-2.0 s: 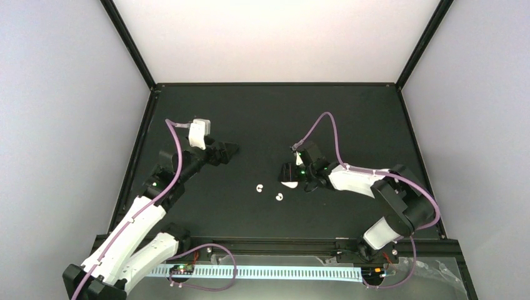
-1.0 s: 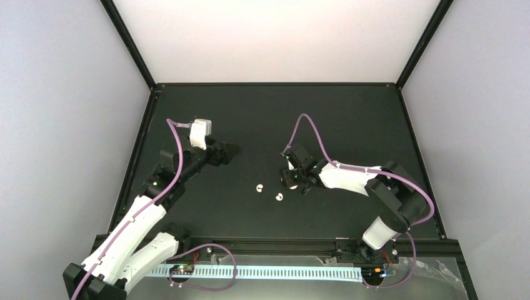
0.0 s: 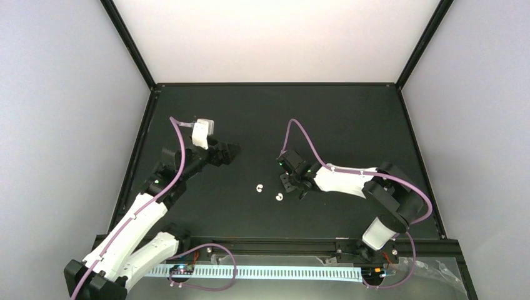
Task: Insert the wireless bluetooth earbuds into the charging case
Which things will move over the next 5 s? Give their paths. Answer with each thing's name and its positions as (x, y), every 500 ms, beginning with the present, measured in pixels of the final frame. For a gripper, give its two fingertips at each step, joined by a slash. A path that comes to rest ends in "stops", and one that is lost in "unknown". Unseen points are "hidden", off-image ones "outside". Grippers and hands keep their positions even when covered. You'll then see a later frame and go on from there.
white charging case: hidden hidden (288, 154) (285, 155) (281, 158) (277, 160) (276, 160) (276, 160) (277, 158) (262, 157) (260, 181)
left gripper: (239, 147)/(234, 157) (243, 148)/(238, 158) (247, 149)/(244, 159) (256, 151)/(262, 165) (265, 154)/(270, 166) (273, 156)/(275, 165) (273, 157)/(275, 164) (273, 157)/(275, 164) (274, 156)/(276, 163) (260, 155)/(265, 163) (258, 178)/(263, 188)
right gripper: (287, 190)/(291, 178) (286, 177)/(292, 166) (286, 163)/(293, 153) (281, 163)/(290, 153) (278, 165)/(287, 155) (275, 167)/(284, 157) (274, 167)/(282, 157) (274, 167)/(282, 157) (273, 169)/(287, 152) (289, 151)/(315, 128) (275, 186)/(285, 157)

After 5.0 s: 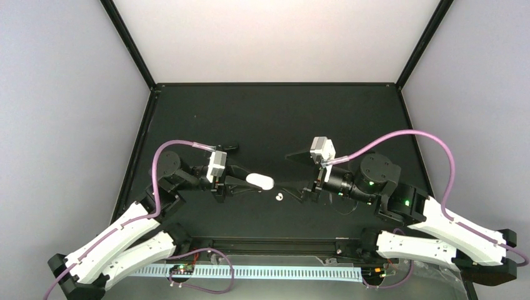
right gripper: (275, 186)/(285, 157) (267, 188)/(277, 162) (266, 184)/(277, 160) (269, 178)/(281, 155) (271, 179)/(281, 157) (266, 186)/(273, 169) (262, 193)/(264, 180) stops

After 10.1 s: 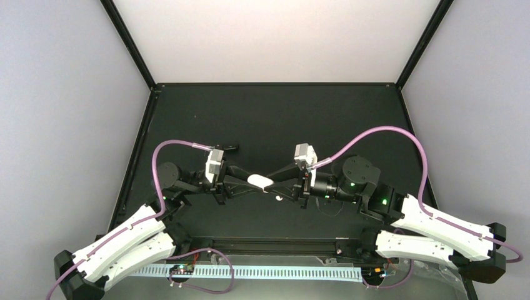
white charging case: (260, 182) (260, 182) (261, 181) (260, 180) (255, 176) (248, 178) (243, 181) stops
left gripper: (259, 179)/(263, 189) (259, 179)/(263, 190) (258, 179)/(263, 189) (257, 178)/(261, 189) (253, 174)/(257, 184) (247, 178)/(250, 187) (243, 181)/(246, 189) stops
right gripper: (264, 188)/(267, 176) (265, 185)/(269, 169) (266, 180)/(272, 165) (267, 178)/(275, 161) (276, 170)/(288, 154) (277, 186)/(285, 174) (278, 199)/(281, 190) (275, 198)/(277, 188) (262, 191)/(264, 181) (256, 188)/(257, 179) (258, 189)/(258, 180)

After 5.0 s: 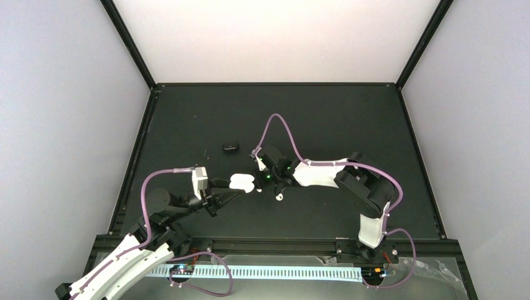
white earbud: (259, 188) (262, 194) (265, 199) stops
right gripper: (258, 189)/(258, 180) (259, 193)/(260, 184) (262, 196)/(263, 187) (263, 197)/(266, 188) (266, 200)/(267, 192) stops

